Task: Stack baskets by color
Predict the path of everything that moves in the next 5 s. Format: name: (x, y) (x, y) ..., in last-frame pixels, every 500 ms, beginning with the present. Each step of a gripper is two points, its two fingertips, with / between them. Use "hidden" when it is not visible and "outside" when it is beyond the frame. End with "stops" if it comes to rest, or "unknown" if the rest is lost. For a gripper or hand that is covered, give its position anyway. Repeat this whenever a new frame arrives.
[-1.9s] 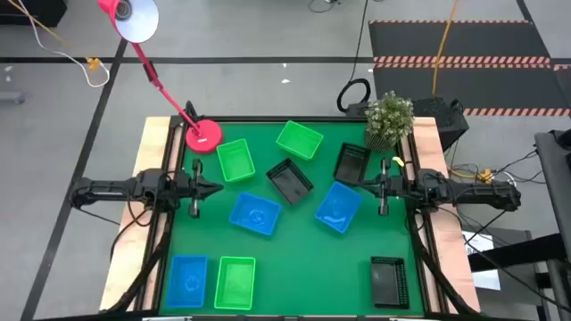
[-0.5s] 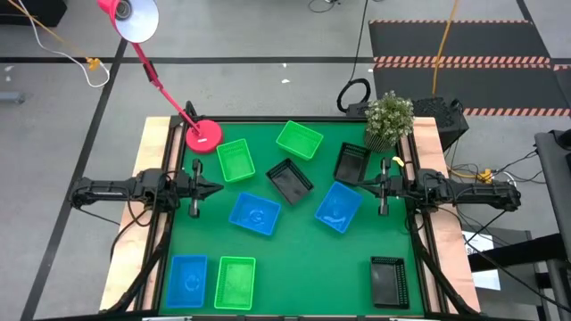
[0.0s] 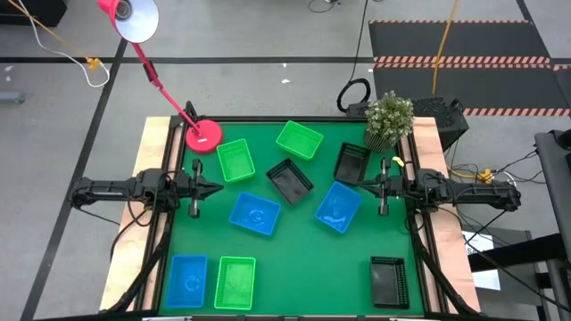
robot's right gripper: (355, 186)/(355, 186) (355, 186)/(355, 186) (355, 186)/(355, 186) (355, 186)/(355, 186) (355, 186)/(355, 186) (359, 181)/(359, 181) (363, 165)/(363, 165) (363, 148)/(363, 148) (359, 142)/(359, 142) (349, 140)/(349, 140) (346, 145)/(346, 145)

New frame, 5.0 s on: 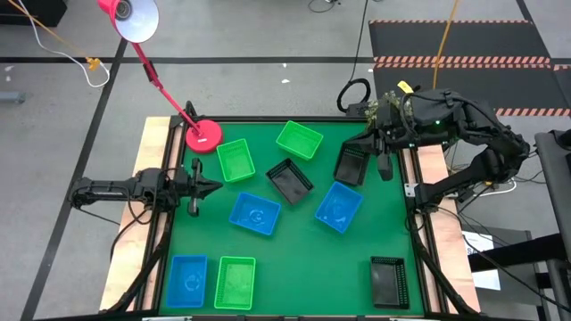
robot's left gripper: (222, 185)/(222, 185) (205, 165)/(205, 165) (197, 134)/(197, 134) (220, 121)/(220, 121) (244, 130)/(244, 130) (246, 140)/(246, 140) (245, 143)/(245, 143) (247, 132)/(247, 132) (255, 124)/(255, 124) stops
robot's right gripper: (346, 145)/(346, 145) (346, 144)/(346, 144) (346, 144)/(346, 144) (346, 144)/(346, 144) (346, 144)/(346, 144) (337, 132)/(337, 132) (325, 119)/(325, 119) (339, 112)/(339, 112) (341, 112)/(341, 112) (346, 138)/(346, 133) (347, 145)/(347, 138)

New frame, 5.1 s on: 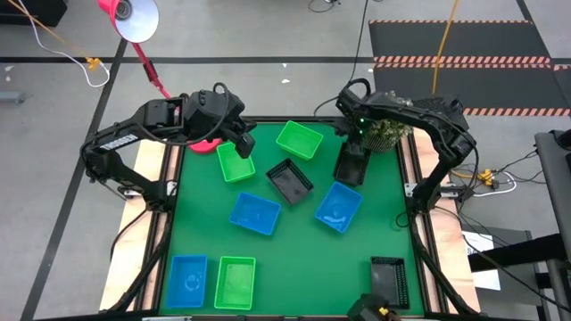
black plastic basket: (352, 164) (353, 164) (355, 163) (357, 163) (363, 164) (370, 169) (371, 180) (376, 202) (385, 230) (392, 255) (393, 263)
robot's left gripper: (256, 124)/(257, 124) (256, 124)/(257, 124) (256, 124)/(256, 124) (256, 124)/(256, 124) (256, 124)/(256, 124) (257, 126)/(257, 127) (258, 130)/(259, 130) (258, 146)/(259, 147) (253, 169)/(254, 169) (252, 182)/(252, 182) (253, 180)/(253, 180)
robot's right gripper: (348, 147)/(348, 140) (349, 149)/(349, 142) (348, 147)/(348, 144) (349, 144)/(349, 144) (358, 144)/(358, 144) (366, 147)/(366, 147) (367, 159)/(367, 159) (369, 172)/(369, 172) (373, 199)/(373, 199) (391, 232)/(391, 232) (398, 242)/(398, 242)

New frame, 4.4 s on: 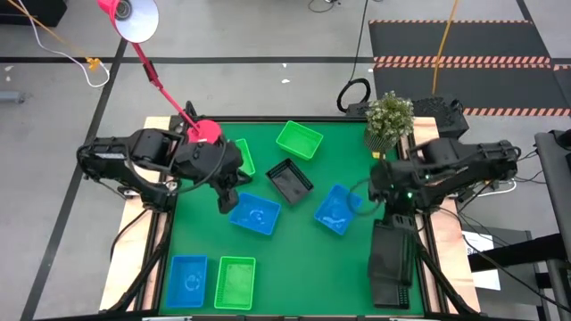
black plastic basket: (392, 253) (393, 262) (395, 270) (396, 278) (393, 281) (395, 285) (395, 285) (393, 284) stops
robot's right gripper: (386, 225)/(386, 225) (399, 243)/(399, 243) (393, 244)/(393, 244) (384, 251)/(384, 251) (379, 255)/(379, 255) (382, 258)/(382, 258) (383, 259)/(383, 259) (379, 259)/(379, 259) (380, 258)/(380, 257) stops

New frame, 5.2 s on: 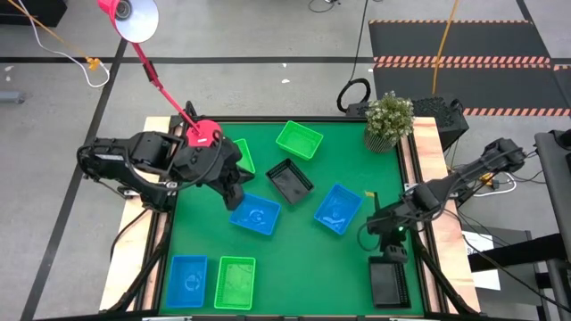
blue plastic basket: (255, 213) (255, 213) (255, 213) (255, 213) (254, 214) (249, 218) (237, 217) (213, 218) (190, 236) (178, 256) (182, 272)
robot's left gripper: (254, 176)/(254, 176) (251, 186)/(254, 188) (242, 192)/(250, 196) (233, 202)/(244, 207) (232, 199)/(243, 204) (238, 201)/(238, 202) (229, 193)/(230, 193) (209, 189)/(209, 190) (195, 212)/(195, 212) (184, 230)/(184, 231) (192, 249)/(192, 249)
robot's right gripper: (383, 261)/(381, 252) (371, 240)/(372, 234) (367, 236)/(367, 229) (366, 236)/(366, 229) (366, 236)/(366, 229) (361, 228)/(362, 221) (356, 218)/(358, 212) (354, 211)/(356, 206) stops

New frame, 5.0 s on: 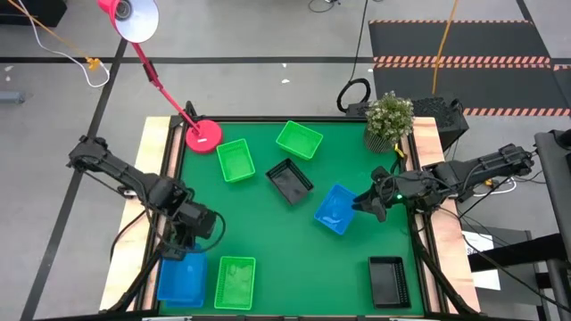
robot's left gripper: (192, 249)/(192, 249) (191, 260)/(191, 260) (190, 258)/(190, 259) (193, 256)/(192, 260) (196, 261)/(193, 269) (214, 230)/(213, 239) (230, 186)/(232, 194) (225, 149)/(229, 155) (226, 139)/(232, 148) (230, 141)/(233, 147) (231, 144)/(232, 147)
robot's right gripper: (352, 207)/(353, 202) (351, 206)/(353, 200) (350, 205)/(352, 200) (350, 205)/(352, 200) (350, 205)/(351, 200) (342, 189)/(343, 186) (318, 189)/(319, 187) (316, 185)/(316, 182) (320, 168)/(319, 166) (329, 152)/(328, 150) (333, 150)/(331, 148)

